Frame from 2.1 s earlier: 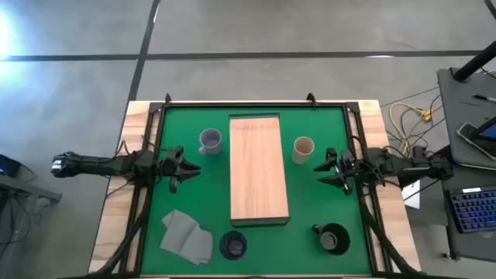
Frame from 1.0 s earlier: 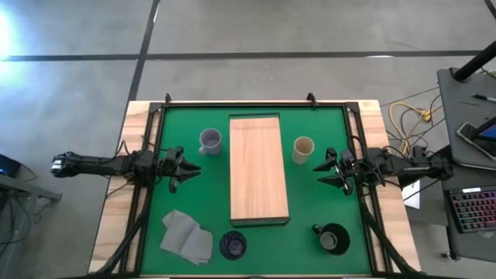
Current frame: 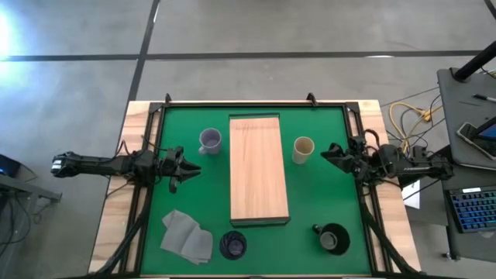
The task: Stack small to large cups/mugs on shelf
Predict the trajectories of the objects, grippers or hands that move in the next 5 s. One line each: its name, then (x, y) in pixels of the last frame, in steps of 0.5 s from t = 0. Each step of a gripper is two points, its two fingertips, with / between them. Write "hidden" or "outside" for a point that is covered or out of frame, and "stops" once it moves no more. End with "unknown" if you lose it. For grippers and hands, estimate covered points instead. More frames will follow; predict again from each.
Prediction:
black mug: (332, 239) (332, 239) (332, 239) (332, 239) (332, 239) (332, 239) (332, 239) (332, 239) (332, 238) (328, 229) (319, 204)
robot's right gripper: (327, 160)/(320, 155) (332, 139)/(326, 136) (330, 124)/(327, 121) (344, 160)/(349, 152) (357, 201)/(361, 191) (349, 224)/(355, 215) (342, 235)/(349, 226) (340, 232)/(347, 223) (339, 231)/(346, 224) (335, 222)/(336, 222) (337, 205)/(337, 205)

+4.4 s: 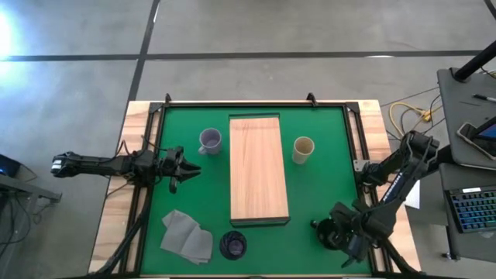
black mug: (329, 234) (321, 209) (312, 185) (298, 161) (275, 141) (264, 131) (260, 128) (256, 125) stops
robot's right gripper: (337, 223)/(337, 223) (335, 211)/(336, 211) (326, 180)/(326, 179) (298, 149)/(298, 149) (270, 124)/(270, 124) (261, 117)/(261, 117) (258, 117)/(258, 117) (257, 115)/(257, 112) (258, 111)/(259, 105) (258, 112)/(260, 105) (274, 122)/(276, 118)

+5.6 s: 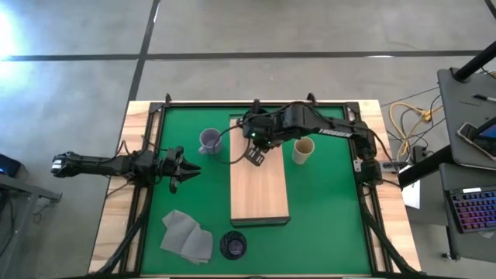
robot's left gripper: (201, 170)/(201, 173) (201, 170)/(201, 173) (201, 170)/(201, 173) (201, 170)/(201, 173) (201, 170)/(201, 173) (201, 170)/(201, 173) (201, 169)/(201, 172) (192, 149)/(191, 151) (191, 137)/(191, 140) (188, 129)/(191, 131) (204, 122)/(207, 123)
robot's right gripper: (258, 143)/(258, 143) (259, 144)/(259, 144) (264, 138)/(264, 138) (268, 131)/(268, 131) (276, 140)/(276, 140) (283, 160)/(286, 155) (283, 155)/(288, 147) (282, 148)/(287, 143) (282, 143)/(288, 139) (287, 122)/(294, 117) (291, 114)/(299, 109)

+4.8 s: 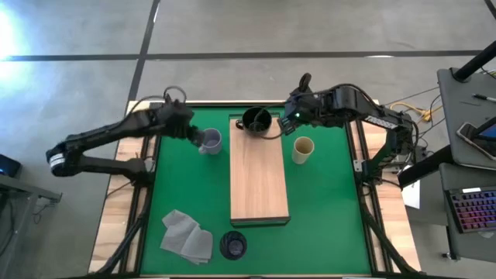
lavender mug: (210, 142) (210, 142) (210, 142) (210, 142) (205, 140) (208, 135) (230, 144) (246, 151) (252, 151) stops
robot's left gripper: (200, 128)/(203, 129) (203, 125)/(206, 128) (207, 128)/(209, 131) (208, 131)/(209, 133) (200, 131)/(200, 131) (205, 120)/(205, 120) (231, 135)/(231, 135) (247, 141)/(247, 141) (253, 139)/(253, 139) stops
robot's right gripper: (290, 114)/(297, 110) (292, 114)/(300, 110) (292, 113)/(300, 109) (292, 113)/(300, 109) (292, 114)/(300, 110) (292, 123)/(299, 118) (293, 146)/(298, 143) (285, 156)/(287, 154) (279, 153)/(281, 152) (276, 152)/(278, 150) (274, 152)/(275, 151)

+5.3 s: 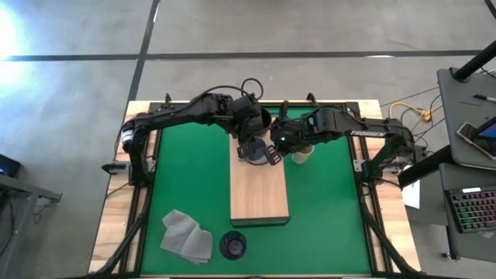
robot's left gripper: (255, 137)/(255, 138) (257, 137)/(257, 137) (256, 137)/(256, 138) (255, 135)/(256, 141) (251, 131)/(253, 138) (249, 128)/(251, 136) (249, 126)/(251, 134) (249, 125)/(251, 132) (244, 125)/(246, 133) (212, 134)/(215, 142) (201, 138)/(205, 143)
robot's right gripper: (275, 149)/(275, 149) (272, 152)/(272, 152) (270, 154)/(270, 154) (271, 154)/(271, 154) (272, 152)/(272, 152) (270, 150)/(270, 150) (271, 148)/(271, 148) (271, 146)/(271, 146) (281, 142)/(281, 142) (309, 142)/(311, 141) (314, 153)/(321, 150)

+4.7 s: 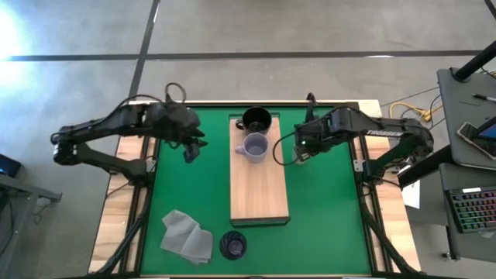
beige cup: (302, 150) (302, 150) (302, 151) (302, 151) (300, 153) (294, 160) (278, 167) (259, 172) stops
robot's right gripper: (311, 148)/(317, 145) (313, 149)/(320, 148) (312, 148)/(318, 149) (307, 148)/(314, 148) (309, 150)/(309, 150) (320, 153)/(320, 153) (286, 158)/(286, 158) (264, 165)/(264, 165) (265, 160)/(266, 160) stops

